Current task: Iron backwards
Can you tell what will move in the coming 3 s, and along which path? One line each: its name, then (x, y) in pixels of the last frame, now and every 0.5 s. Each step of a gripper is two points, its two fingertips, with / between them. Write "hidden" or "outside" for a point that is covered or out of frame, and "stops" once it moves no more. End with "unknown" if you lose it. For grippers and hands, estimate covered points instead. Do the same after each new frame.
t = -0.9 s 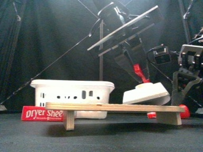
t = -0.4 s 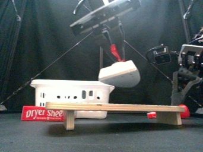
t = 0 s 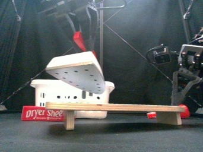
white toy iron with red handle: (78, 68) (69, 80) (67, 89) (88, 90) (116, 91) (130, 92) (141, 93)
left gripper: (81, 56)/(91, 55) (74, 69)/(83, 68) (69, 79)/(78, 78) (91, 80)/(100, 78) (116, 84)/(126, 82) (129, 85)/(138, 83) (139, 86)/(148, 83)

